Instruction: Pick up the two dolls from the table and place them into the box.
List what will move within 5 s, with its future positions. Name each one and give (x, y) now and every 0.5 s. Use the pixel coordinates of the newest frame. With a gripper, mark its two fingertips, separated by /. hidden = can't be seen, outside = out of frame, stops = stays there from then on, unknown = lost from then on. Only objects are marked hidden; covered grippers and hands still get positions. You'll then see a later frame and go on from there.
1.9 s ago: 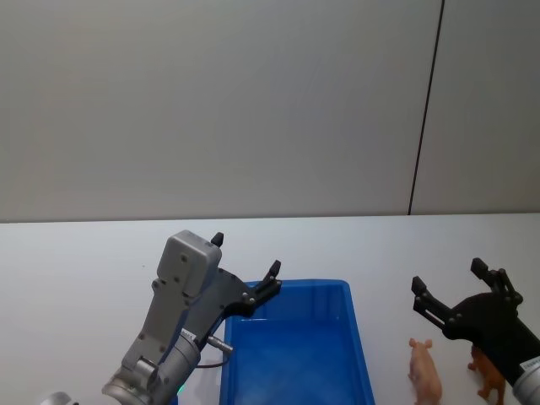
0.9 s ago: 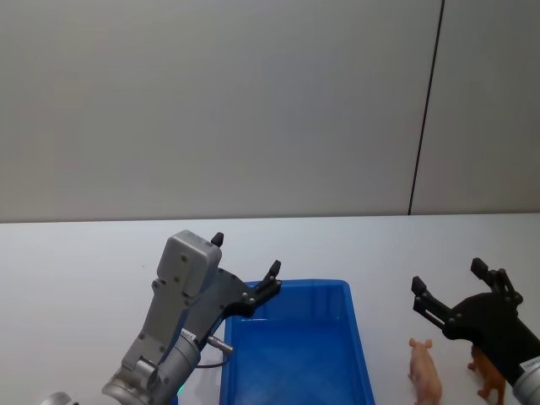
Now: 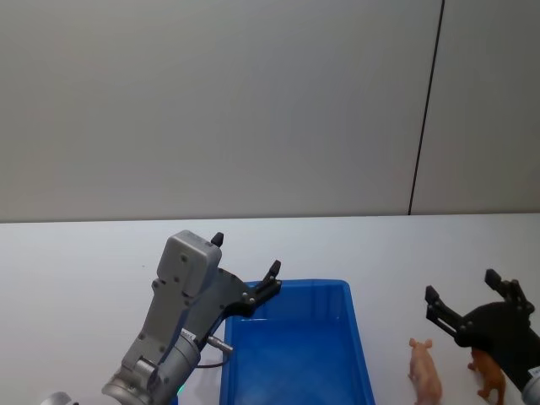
brown toy lion: (488, 364) (488, 364) (488, 364) (488, 364) (483, 348) (479, 331) (442, 300) (371, 284) (316, 348) (315, 358) (315, 368)
robot's right gripper: (429, 293)/(486, 276) (451, 312)/(509, 299) (465, 339)/(523, 331) (464, 365)/(517, 359) (475, 381)/(503, 378) (476, 357)/(492, 354) (434, 319)/(450, 315) (371, 308)/(385, 301) (306, 312)/(329, 298) (302, 318)/(346, 295) (340, 314)/(389, 293)

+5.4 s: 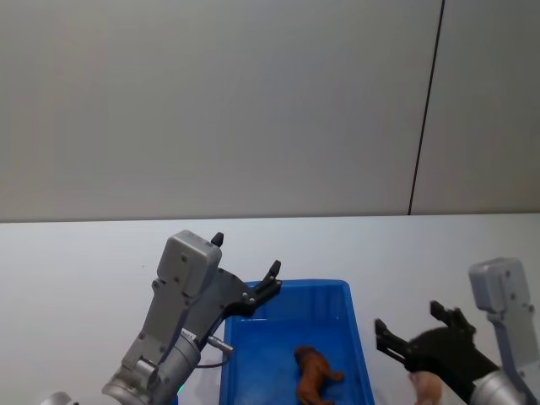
brown toy lion: (315, 376) (315, 376) (315, 376) (315, 376) (315, 376) (311, 379) (307, 382) stops
pink toy pig: (425, 374) (425, 374) (425, 374) (425, 374) (427, 360) (377, 350) (328, 340) (298, 334) stops
robot's left gripper: (219, 237)/(273, 264) (219, 237)/(273, 264) (219, 237)/(273, 264) (219, 237)/(273, 264) (219, 237)/(273, 264) (219, 237)/(273, 264) (219, 237)/(273, 264) (219, 237)/(273, 264) (219, 237)/(273, 264) (218, 238)/(272, 265) (196, 254)/(250, 280)
robot's right gripper: (379, 326)/(431, 308) (404, 359)/(458, 343) (403, 385)/(456, 370) (410, 391)/(440, 382) (416, 377)/(436, 371) (382, 341)/(401, 334) (324, 314)/(348, 302) (299, 303)/(344, 281) (340, 299)/(391, 281) (379, 305)/(433, 291) (391, 307)/(446, 294)

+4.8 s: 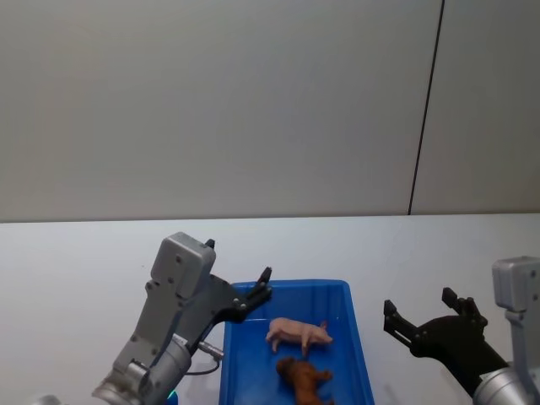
round blue toy: (159, 400) (159, 400) (159, 400) (159, 400) (161, 402) (162, 403) (161, 393) (168, 350) (196, 323) (228, 354) (259, 385)
robot's left gripper: (209, 245)/(262, 272) (176, 272)/(230, 296) (145, 314)/(200, 333) (135, 351)/(190, 369) (143, 378)/(191, 394) (151, 402)/outside (150, 392)/(167, 397) (157, 341)/(169, 346) (189, 309)/(198, 313) (232, 291)/(255, 306) (275, 279)/(318, 317)

